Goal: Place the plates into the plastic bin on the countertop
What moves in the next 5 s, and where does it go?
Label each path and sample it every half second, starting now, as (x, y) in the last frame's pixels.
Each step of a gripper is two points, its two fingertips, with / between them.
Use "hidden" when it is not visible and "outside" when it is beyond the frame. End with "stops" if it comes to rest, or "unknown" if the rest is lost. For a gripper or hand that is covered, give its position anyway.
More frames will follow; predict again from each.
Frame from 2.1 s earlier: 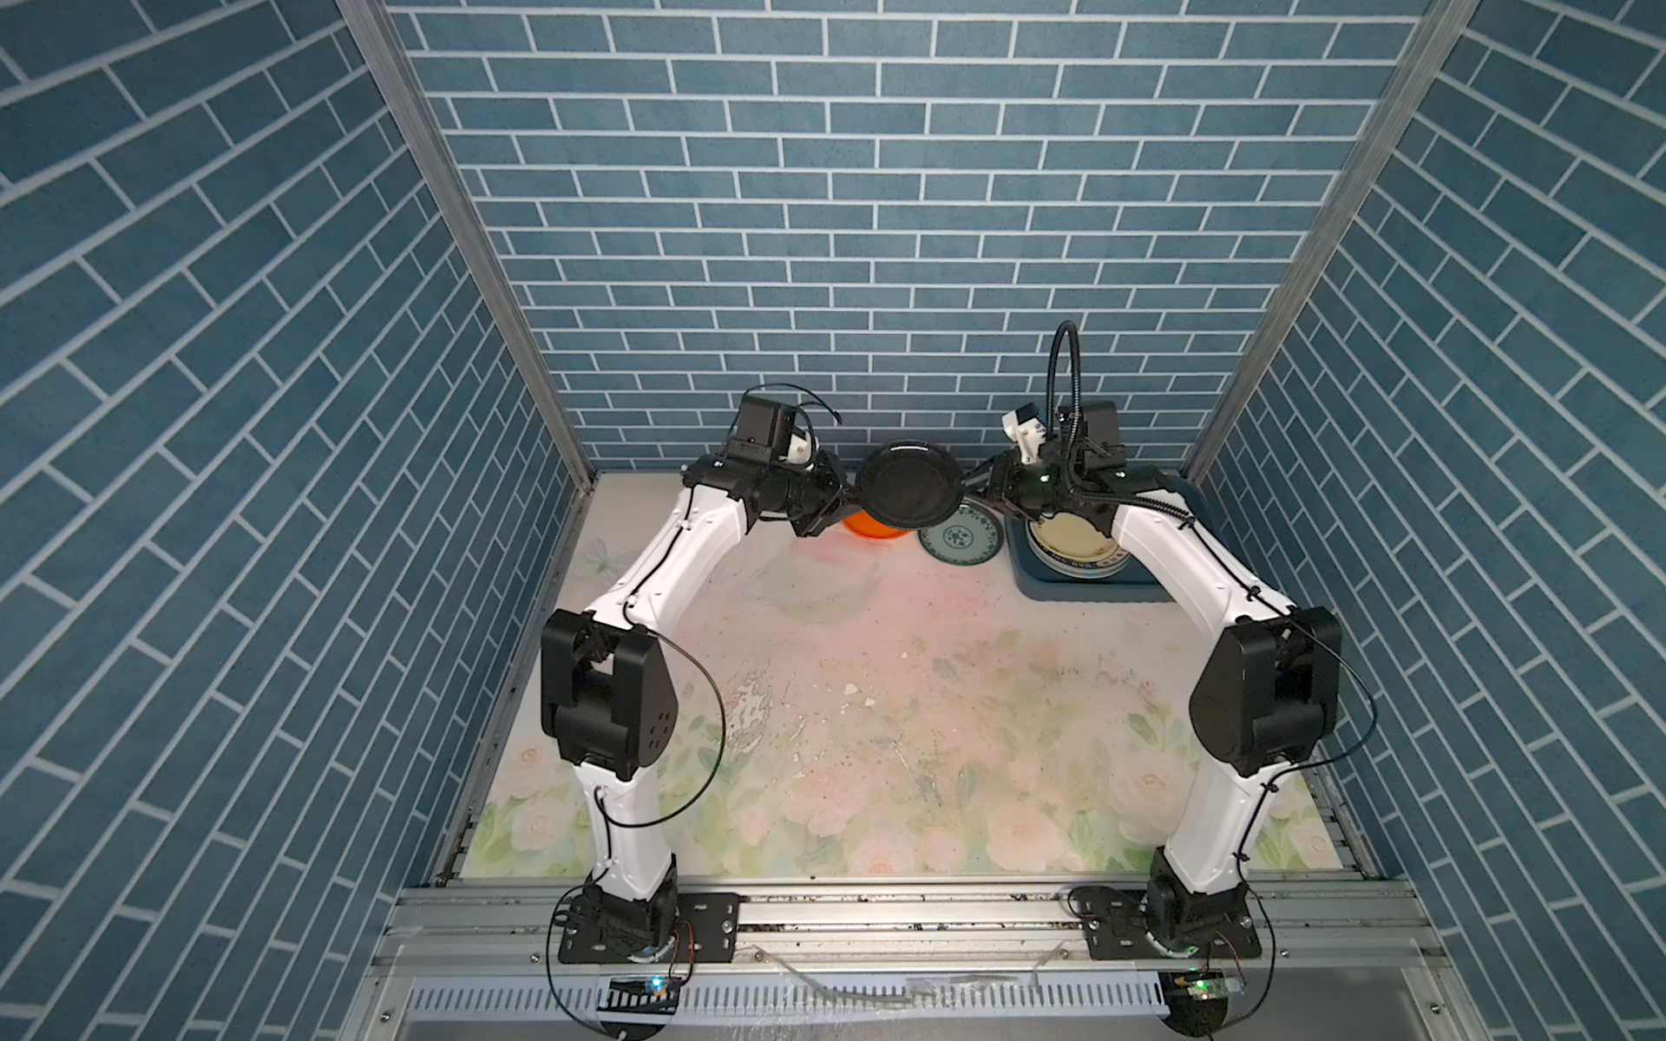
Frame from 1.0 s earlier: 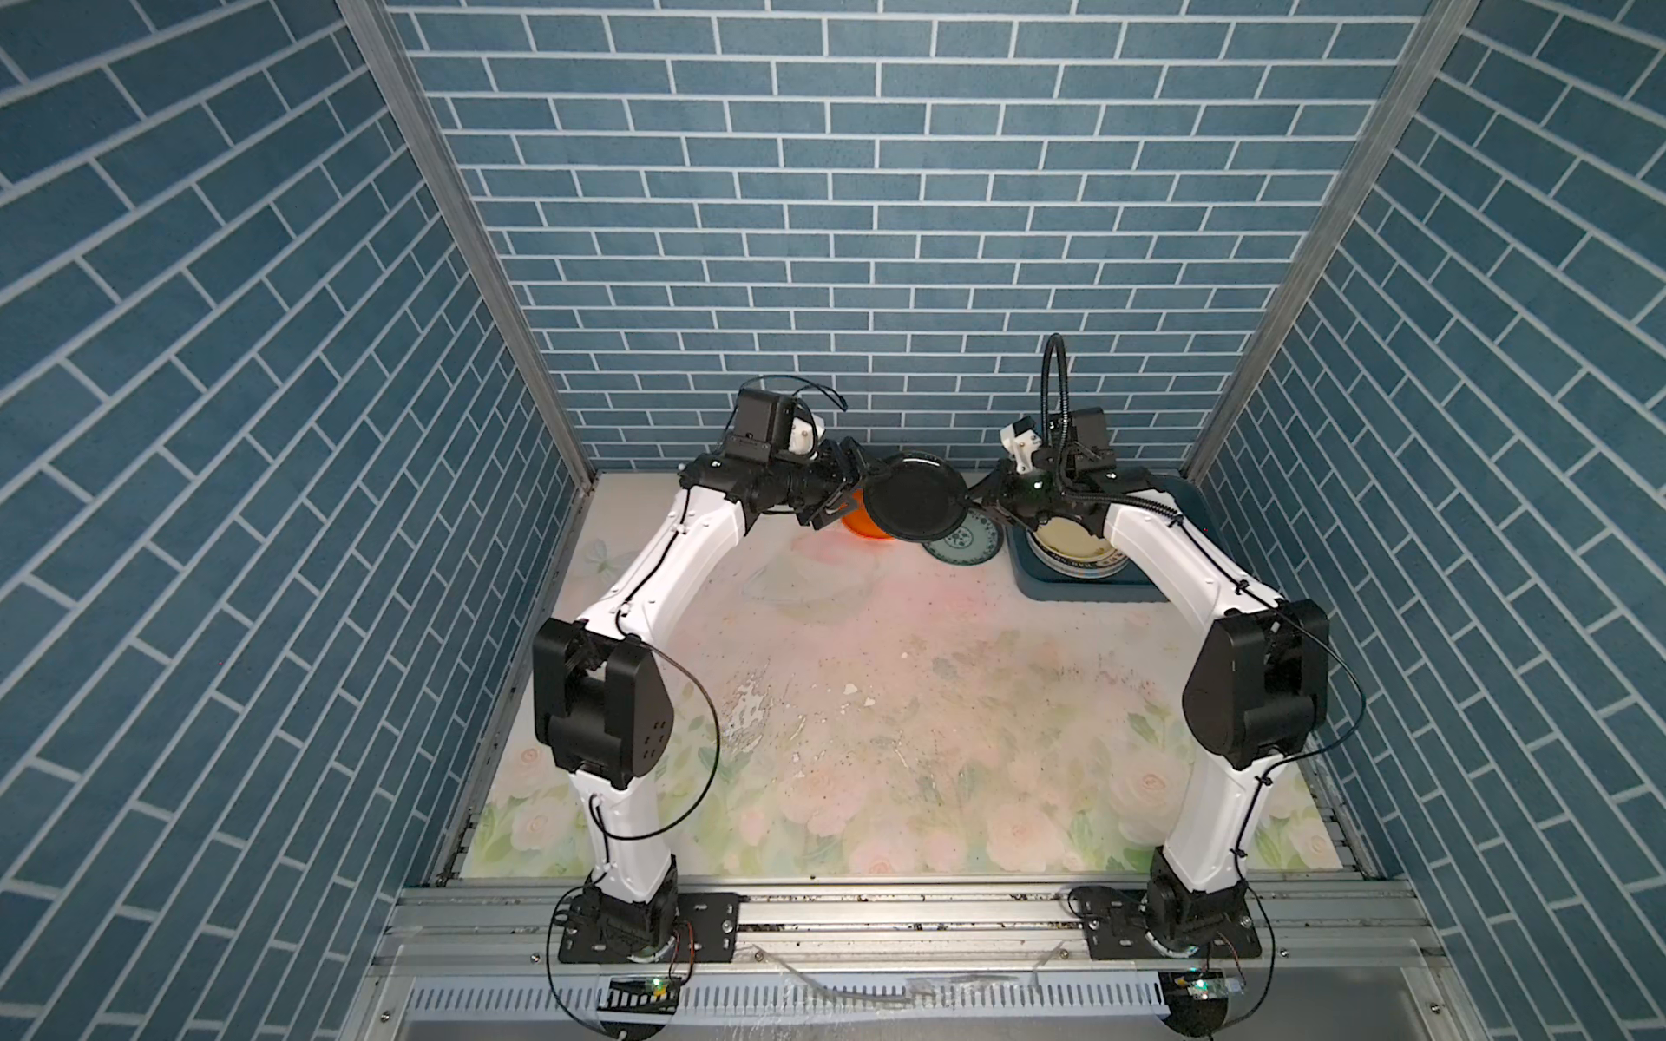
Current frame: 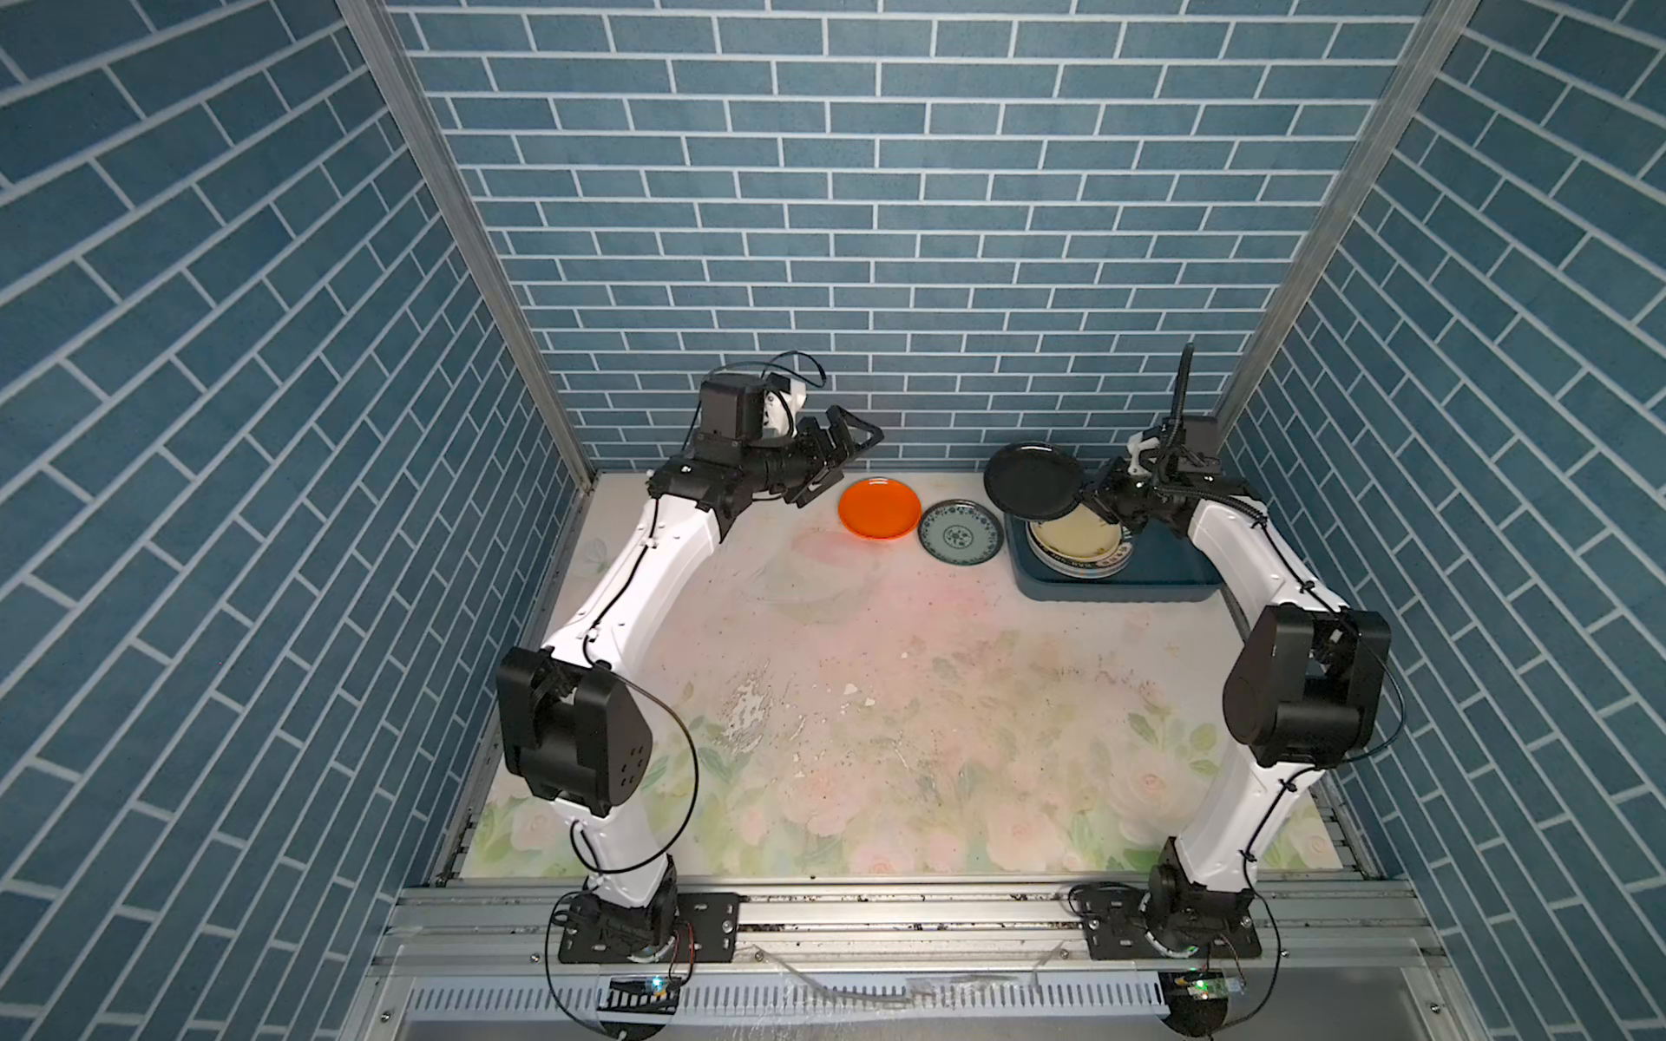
black plate: (1033, 481) (1078, 496) (1075, 514) stops
robot's left gripper: (843, 470)/(880, 434) (838, 463)/(876, 430) (830, 467)/(871, 434) (826, 465)/(868, 433) (826, 465)/(868, 432) (818, 474)/(861, 441) (814, 530)/(853, 493) (823, 534)/(855, 503) (828, 546)/(854, 518) (843, 534)/(859, 515) (851, 530)/(855, 525)
robot's right gripper: (1077, 492)/(1079, 494) (1114, 509)/(1116, 511) (1109, 531)/(1111, 533) (1107, 531)/(1109, 534) (1099, 520)/(1123, 546) (1116, 475)/(1152, 511) (1117, 459)/(1158, 497) (1118, 472)/(1160, 511) (1127, 473)/(1171, 512) (1135, 477)/(1181, 518) (1146, 488)/(1194, 530)

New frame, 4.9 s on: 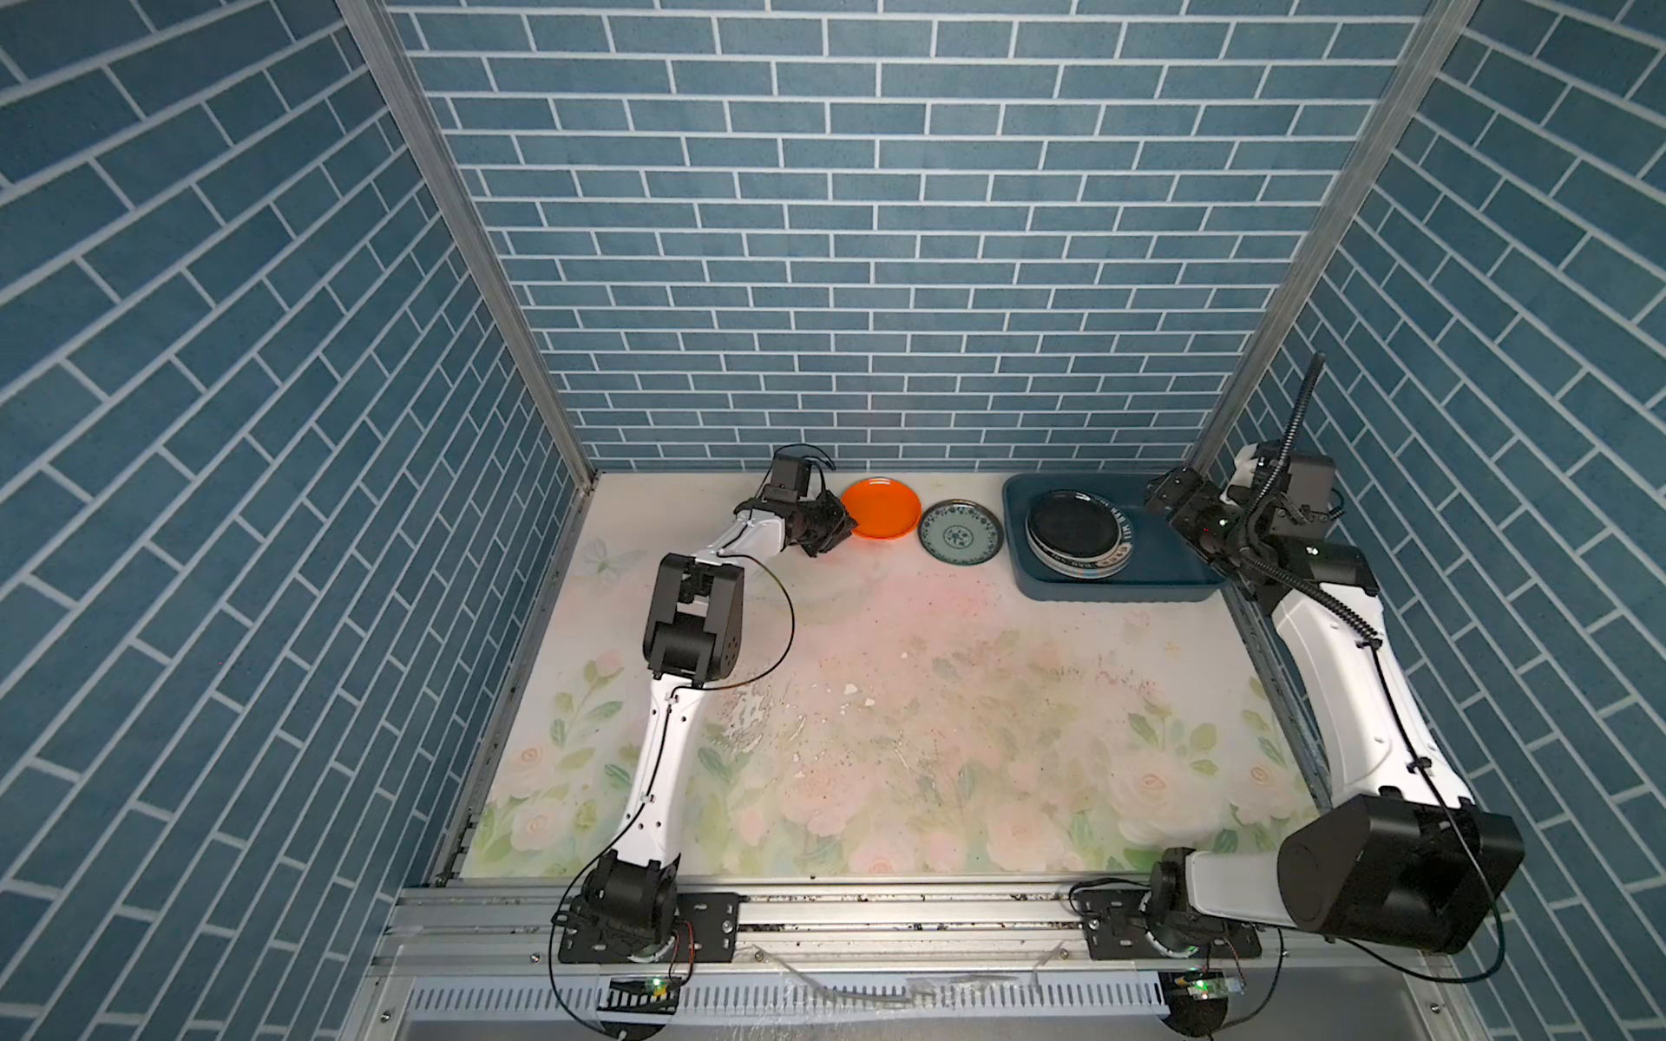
orange plate: (880, 507) (880, 511) (877, 486) (883, 471) (912, 482) (929, 479) (934, 476) (968, 484) (1025, 494) (1082, 503) (1083, 511)
robot's left gripper: (851, 531)/(857, 523) (853, 529)/(854, 527) (846, 515)/(847, 513) (847, 498)/(848, 496) (879, 504)/(881, 502) (888, 498)/(890, 496) (896, 494)/(898, 491) (882, 497)/(911, 466) (847, 469)/(880, 435) (802, 434)/(841, 403) (778, 435)/(820, 403)
robot's right gripper: (1146, 486)/(1193, 528) (1145, 499)/(1193, 542) (1136, 490)/(1179, 532) (1062, 479)/(1103, 514) (974, 470)/(1005, 493) (969, 477)/(984, 489) (970, 482)/(972, 483) (974, 484)/(976, 486) (1060, 501)/(1062, 503) (1115, 522)/(1117, 524) (1112, 530)/(1113, 532)

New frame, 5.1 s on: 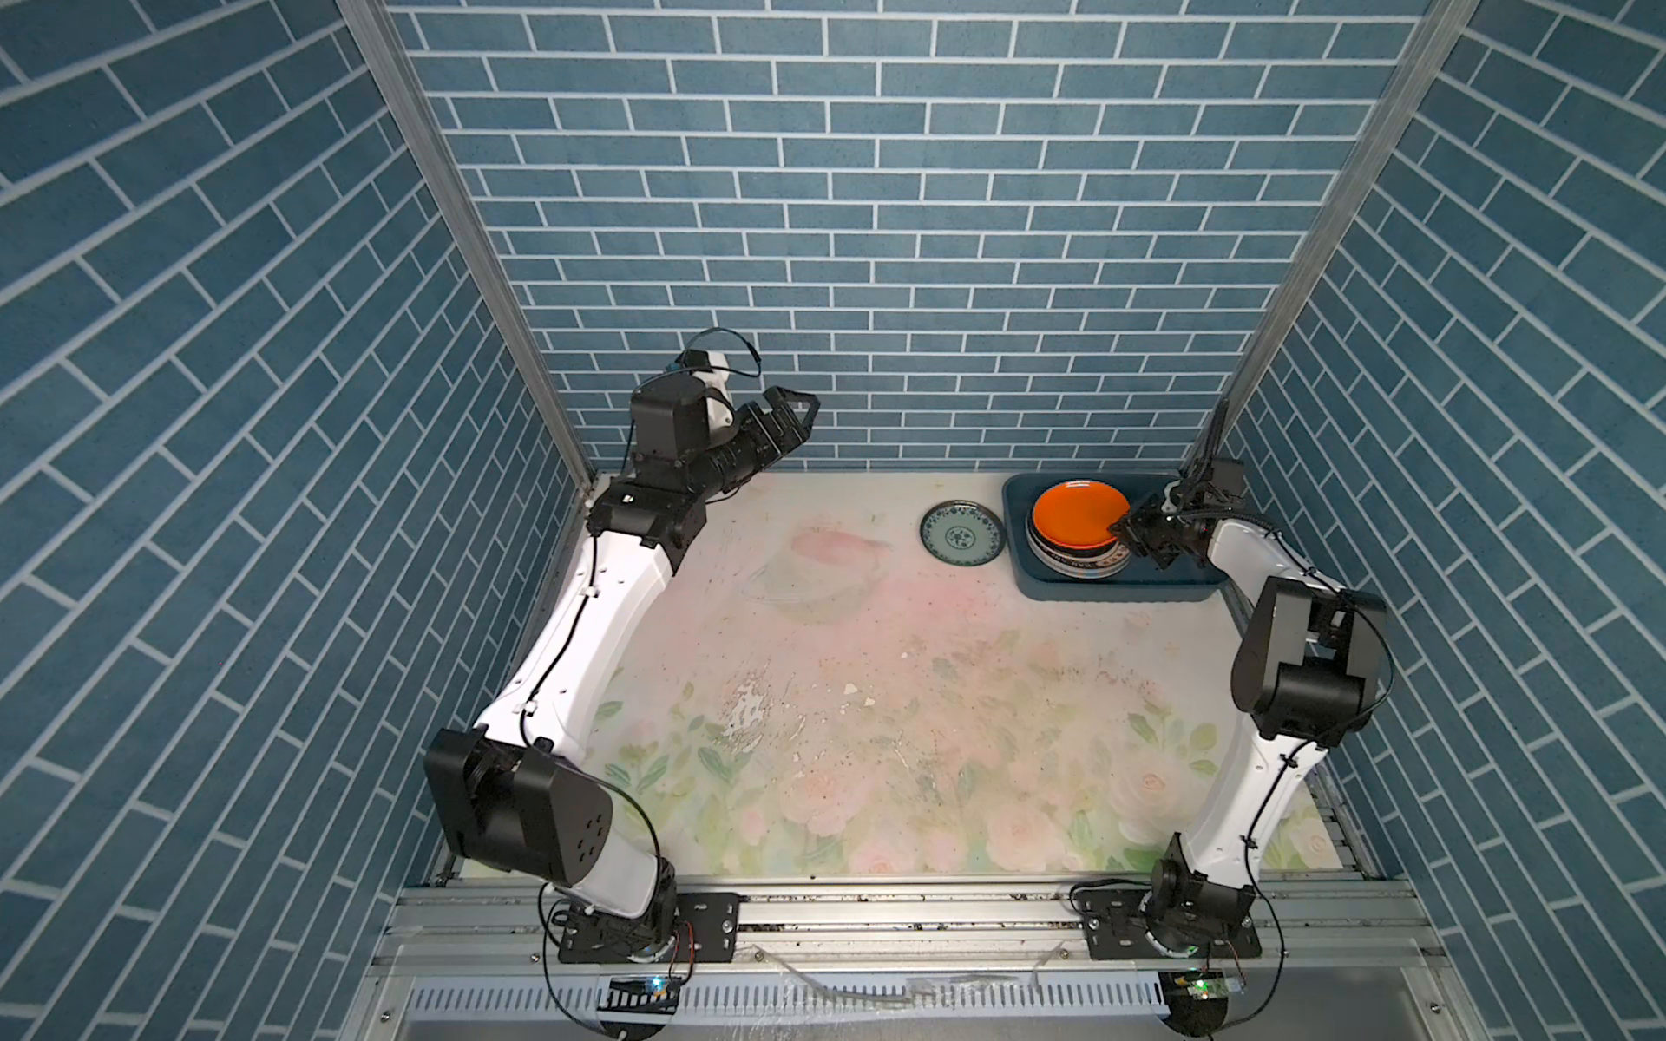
robot's left gripper: (773, 434)/(816, 402) (765, 443)/(809, 410) (772, 451)/(814, 416) (805, 477)/(848, 443) (847, 517)/(889, 486) (883, 537)/(920, 510) (902, 554)/(934, 532) (922, 552)/(946, 532) (932, 549)/(936, 545) (931, 548)/(933, 546) (903, 533)/(905, 531)
robot's right gripper: (1111, 528)/(1112, 530) (1105, 532)/(1106, 534) (1095, 515)/(1116, 546) (1112, 486)/(1142, 524) (1111, 472)/(1149, 513) (1122, 474)/(1163, 516) (1130, 492)/(1173, 534) (1138, 501)/(1183, 545) (1140, 507)/(1188, 552) (1139, 513)/(1186, 558) (1119, 506)/(1160, 548)

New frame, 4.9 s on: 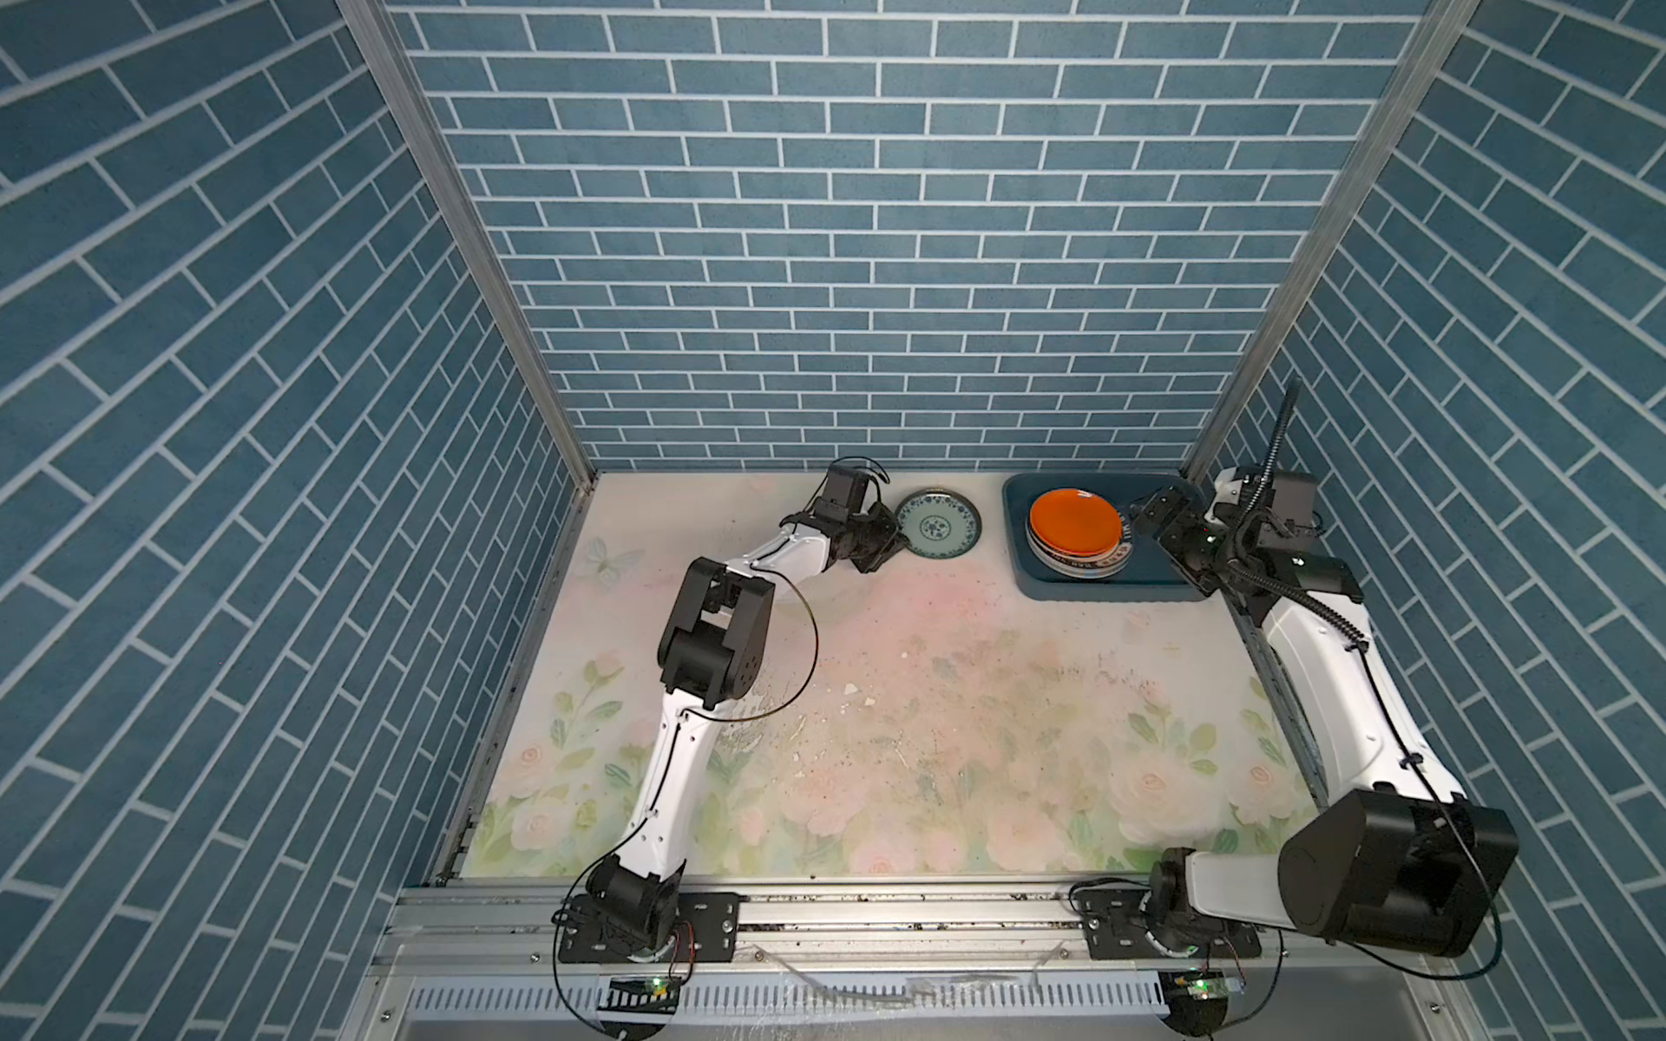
blue-green patterned plate: (937, 523) (945, 492) (971, 477) (979, 481) (979, 488) (990, 493) (1020, 499) (1060, 509) (1077, 513) stops
robot's left gripper: (906, 542)/(908, 540) (907, 507)/(909, 505) (928, 490)/(930, 487) (938, 492)/(940, 490) (932, 497)/(942, 489) (905, 469)/(947, 442) (882, 414)/(933, 403) (875, 420)/(926, 414) (865, 418)/(918, 410) stops
robot's right gripper: (1127, 507)/(1170, 550) (1039, 480)/(1072, 511) (1009, 482)/(1035, 505) (1014, 483)/(1022, 490) (1017, 488)/(1019, 490) (1023, 495)/(1025, 497) (1080, 496)/(1082, 498) (1101, 518)/(1103, 521) (1112, 517)/(1114, 520) (1109, 525)/(1110, 527) (1102, 522)/(1116, 538)

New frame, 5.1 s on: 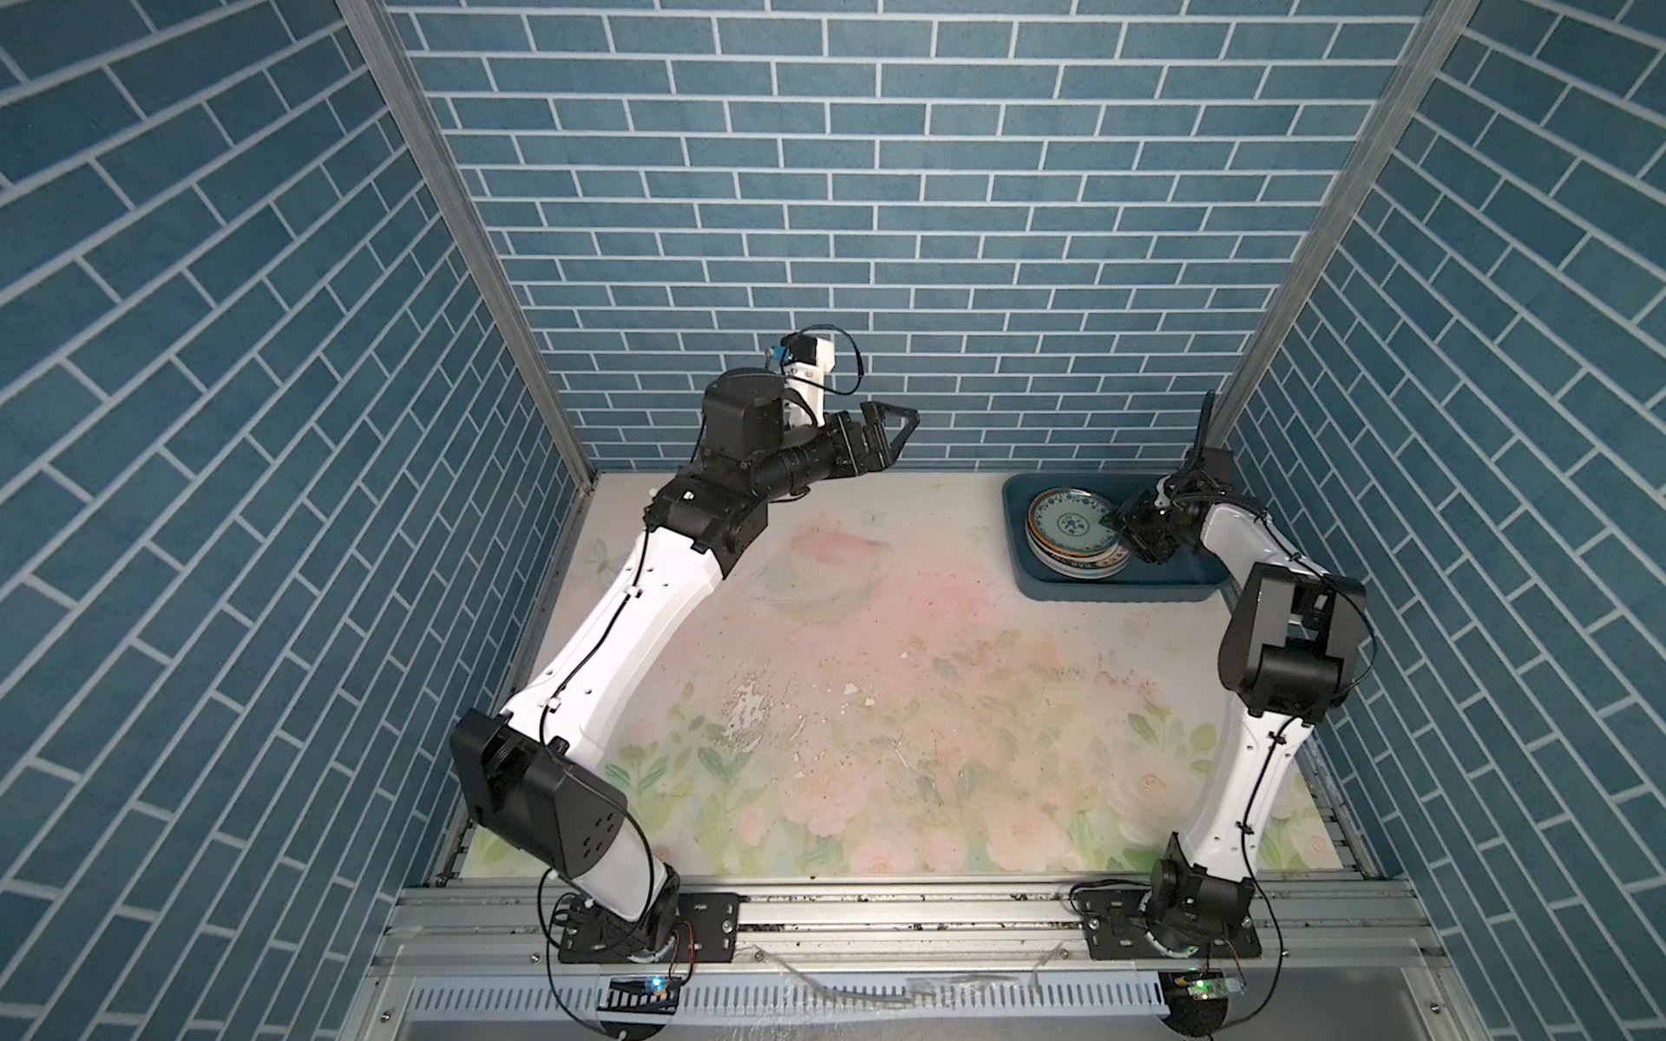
robot's left gripper: (863, 427)/(915, 417) (859, 428)/(913, 419) (857, 428)/(911, 420) (825, 436)/(880, 427) (703, 483)/(769, 467) (613, 588)/(685, 571) (614, 613)/(682, 600) (629, 618)/(696, 610) stops
robot's right gripper: (1100, 520)/(1118, 540) (1097, 522)/(1123, 549) (1104, 503)/(1137, 536) (1125, 503)/(1164, 538) (1177, 545)/(1229, 585) (1223, 620)/(1284, 671) (1204, 661)/(1267, 714) (1200, 638)/(1265, 682) (1177, 611)/(1242, 643) (1140, 613)/(1203, 635) (1125, 619)/(1186, 636)

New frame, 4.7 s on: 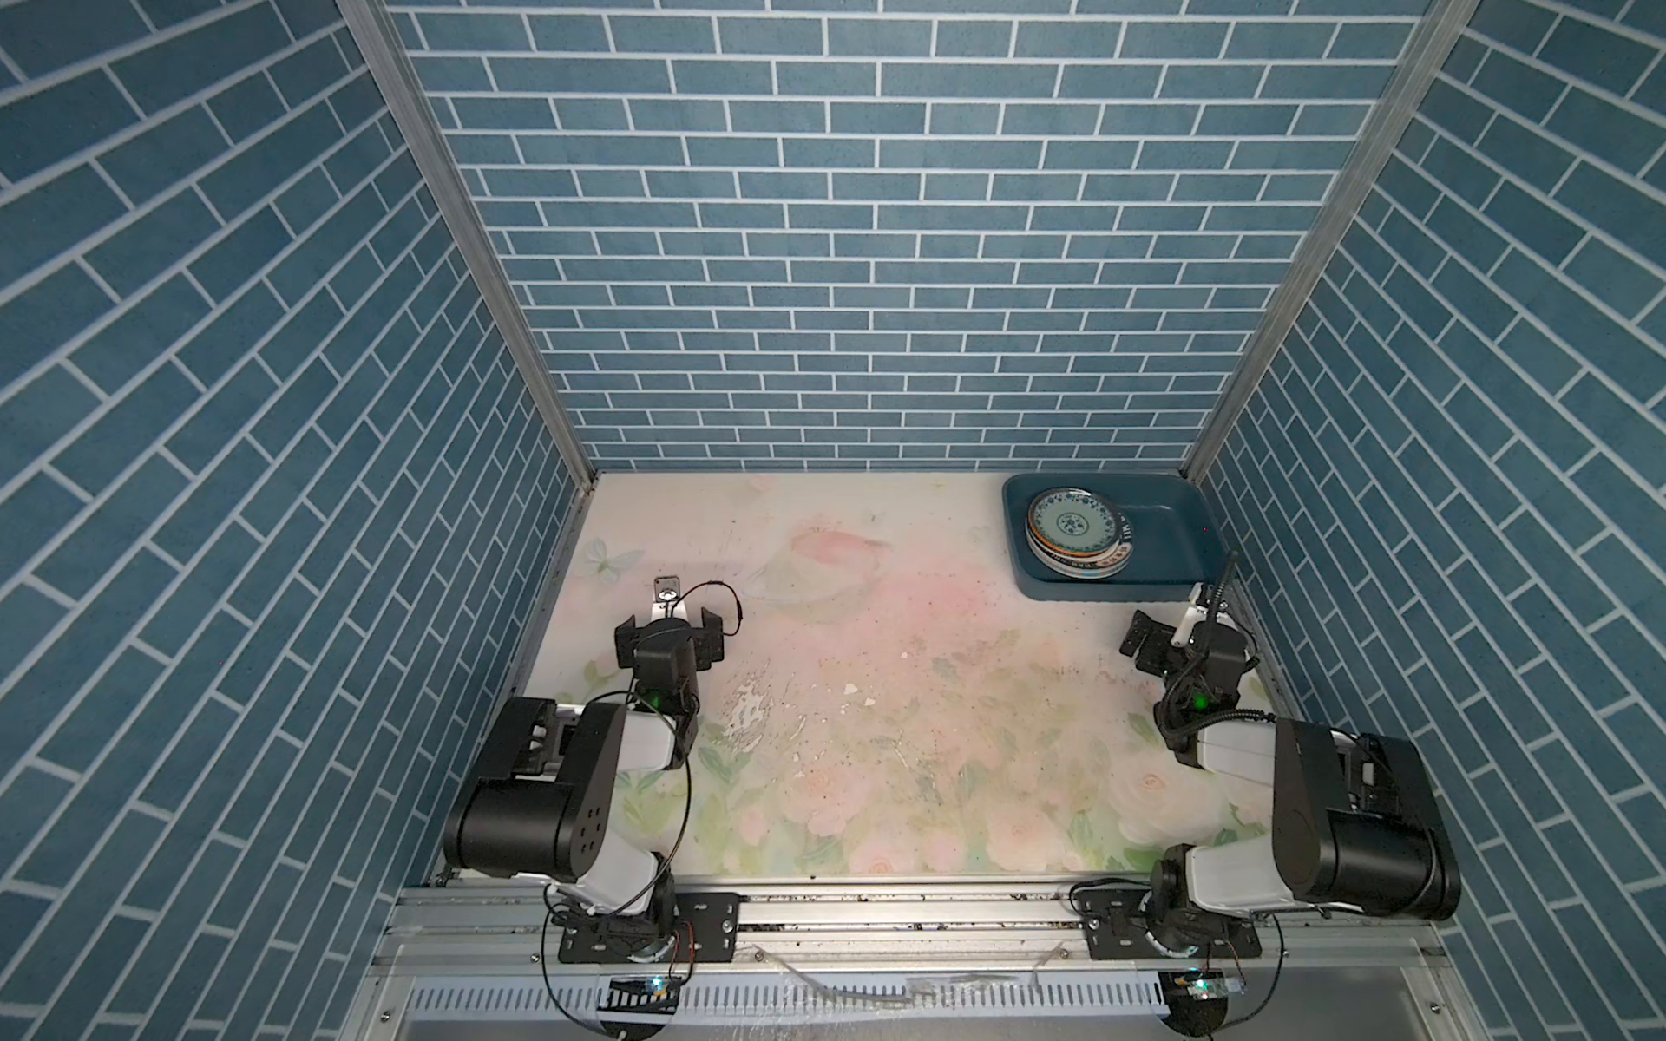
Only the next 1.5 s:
robot's right gripper: (1137, 615)/(1199, 635) (1123, 615)/(1185, 630) (1118, 610)/(1181, 624) (1107, 610)/(1168, 618)

